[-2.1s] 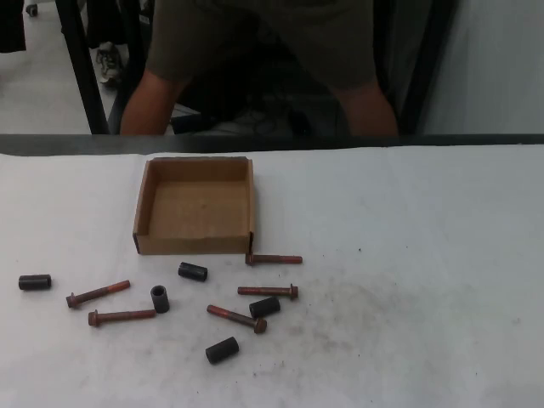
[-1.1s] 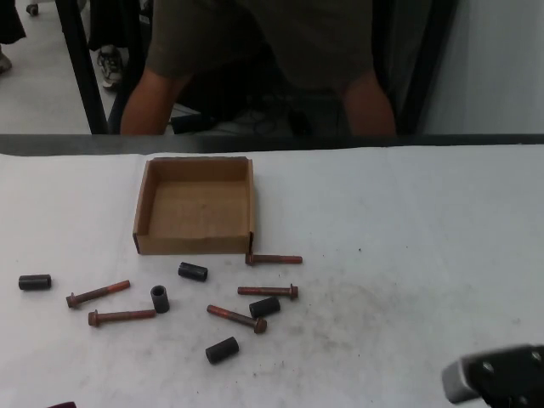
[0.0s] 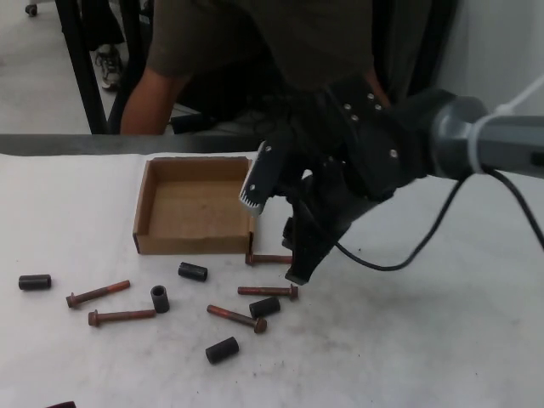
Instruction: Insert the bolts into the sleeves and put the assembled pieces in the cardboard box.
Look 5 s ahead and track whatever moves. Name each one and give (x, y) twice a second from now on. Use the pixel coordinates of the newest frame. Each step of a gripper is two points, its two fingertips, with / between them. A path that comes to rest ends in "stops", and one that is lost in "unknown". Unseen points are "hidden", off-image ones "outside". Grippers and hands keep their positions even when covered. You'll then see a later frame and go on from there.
rusty bolt: (274, 259) (274, 259) (274, 259) (274, 259) (279, 257) (288, 223) (330, 196) (399, 243) (426, 270) (420, 275) (419, 275)
left gripper: outside outside outside outside outside outside (64, 341)/(71, 353) (90, 337)/(105, 345) (133, 335)/(167, 335) (128, 314)/(164, 314) (144, 292)/(180, 295)
right gripper: (287, 228)/(286, 245) (272, 244)/(268, 265) (266, 249)/(262, 274) (265, 251)/(260, 270) (268, 250)/(265, 264) (276, 214)/(272, 225) (317, 182)/(311, 193) (384, 223)/(376, 237) (411, 249)/(402, 265) (404, 253)/(395, 268) (404, 252)/(394, 268)

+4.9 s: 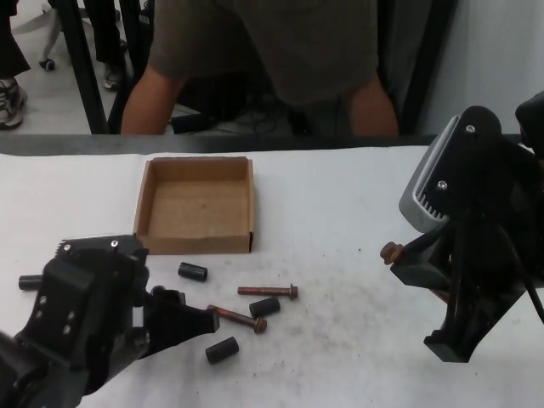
rusty bolt: (419, 275) (419, 275) (419, 275) (419, 275) (419, 275) (419, 275) (427, 291) (427, 294) stops
black sleeve: (160, 299) hidden hidden hidden (162, 312) hidden hidden (187, 304) (187, 304) hidden (187, 304)
left gripper: (144, 293)/(180, 297) (144, 289)/(178, 289) (143, 285)/(176, 280) (139, 283)/(176, 281) (124, 274)/(162, 280) (139, 280)/(178, 291) (162, 281)/(198, 295) (155, 297)/(176, 325) (158, 301)/(170, 336) (174, 293)/(182, 327) (166, 277)/(171, 309)
right gripper: (404, 252)/(394, 268) (404, 252)/(394, 268) (404, 252)/(394, 269) (404, 252)/(394, 269) (404, 252)/(394, 269) (404, 252)/(394, 269) (412, 269)/(403, 285) (413, 272)/(404, 287) stops

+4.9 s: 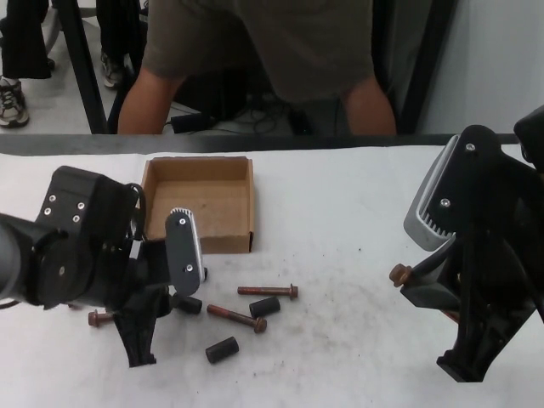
rusty bolt: (428, 297) (428, 297) (428, 297) (428, 297) (428, 297) (428, 297) (428, 297) (428, 297) (428, 297) (428, 297) (419, 284)
black sleeve: (187, 304) (187, 304) (198, 295) (204, 288) (204, 288) (204, 288) (205, 287) (210, 283) (211, 280) (209, 312) (212, 276)
rusty bolt: (237, 318) (237, 318) (237, 318) (237, 318) (237, 318) (237, 318) (237, 318) (237, 318) (237, 318) (234, 329) (234, 331)
left gripper: (164, 276)/(168, 308) (176, 280)/(182, 316) (184, 276)/(187, 317) (189, 266)/(189, 297) (189, 270)/(186, 295) (192, 269)/(186, 297) (198, 264)/(190, 298) (208, 269)/(202, 292) (212, 270)/(210, 289) (210, 302)/(210, 321) (211, 269)/(216, 286)
right gripper: (413, 274)/(404, 290) (413, 274)/(404, 290) (413, 274)/(404, 290) (413, 274)/(404, 290) (413, 274)/(404, 290) (413, 274)/(404, 290) (413, 274)/(404, 290) (413, 274)/(404, 290) (413, 274)/(404, 290) (413, 274)/(404, 290) (408, 264)/(398, 279)

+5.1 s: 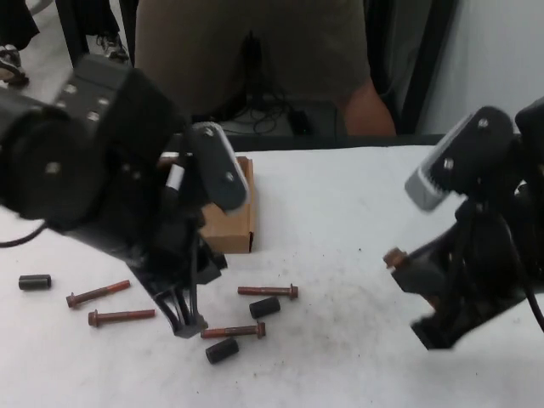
rusty bolt: (416, 281) (339, 191) (258, 157) (238, 167) (240, 160) (236, 156) (229, 166) (222, 184) (213, 209) (200, 177) (166, 172)
black sleeve: (213, 265) (208, 292) (232, 243) (236, 236) (236, 225) (228, 207) (221, 202) (220, 201) (217, 196) (205, 158) (170, 160)
left gripper: (211, 258)/(218, 275) (212, 289)/(217, 308) (231, 241)/(239, 257) (235, 235)/(242, 251) (235, 225)/(243, 240) (229, 207)/(238, 221) (223, 201)/(232, 214) (223, 199)/(231, 212) (220, 195)/(229, 207) (207, 156)/(214, 169) (169, 157)/(178, 167)
right gripper: (406, 261)/(397, 276) (333, 163)/(329, 176) (256, 128)/(252, 140) (235, 135)/(230, 147) (238, 128)/(234, 140) (236, 126)/(232, 138) (230, 137)/(225, 149) (222, 156)/(217, 167) (223, 160)/(202, 174) (233, 185)/(228, 198) (326, 191)/(324, 205)

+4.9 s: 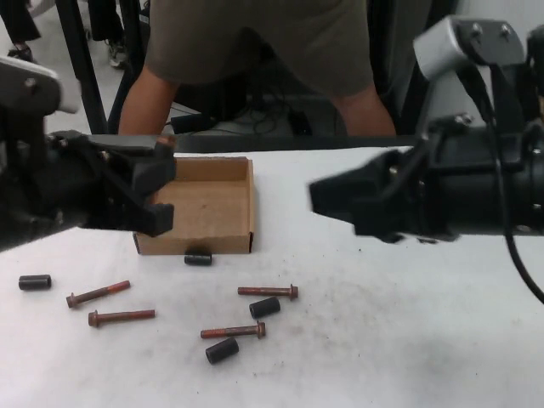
rusty bolt: (159, 171) (193, 175) (184, 210) (193, 222) stops
black sleeve: (163, 158) (197, 166) (190, 201) (196, 218) stops
left gripper: (163, 156)/(172, 167) (192, 161)/(202, 169) (185, 197)/(196, 206) (173, 189)/(199, 200) (158, 165)/(184, 173) (122, 232)/(132, 245) (87, 271)/(90, 285) (75, 280)/(77, 294) stops
right gripper: (316, 188)/(312, 201) (367, 205)/(371, 220) (366, 206)/(371, 221) (366, 206)/(371, 221) (367, 207)/(371, 222) (369, 212)/(373, 227) (370, 214)/(372, 230) (319, 236)/(316, 251) (282, 260)/(282, 279) (277, 277)/(285, 303) (273, 291)/(286, 321)

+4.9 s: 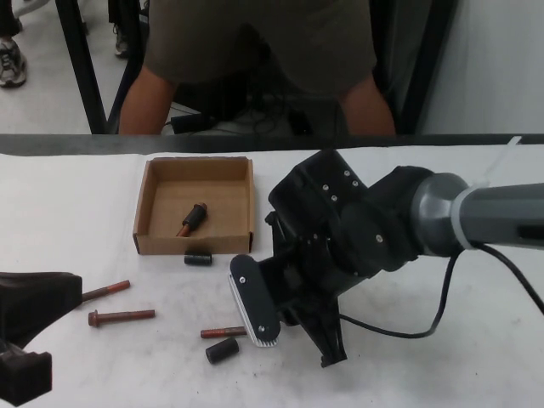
black sleeve: hidden hidden hidden hidden hidden hidden (361, 229) (424, 265) (433, 259) (424, 252) (415, 244)
left gripper: (76, 280)/(79, 295) (76, 280)/(79, 295) (76, 280)/(79, 295) (76, 280)/(79, 295) (82, 277)/(87, 294) (112, 265)/(127, 287) (155, 249)/(174, 276) (224, 245)/(229, 275) (249, 281)/(247, 310) (253, 299)/(252, 326) (257, 316)/(256, 343)
right gripper: (274, 291)/(287, 321) (268, 291)/(282, 320) (263, 292)/(277, 320) (261, 296)/(274, 324) (269, 293)/(278, 316) (314, 247)/(312, 270) (369, 222)/(359, 246) (432, 257)/(422, 282) (440, 250)/(430, 276) (432, 242)/(421, 269) (423, 235)/(412, 261)

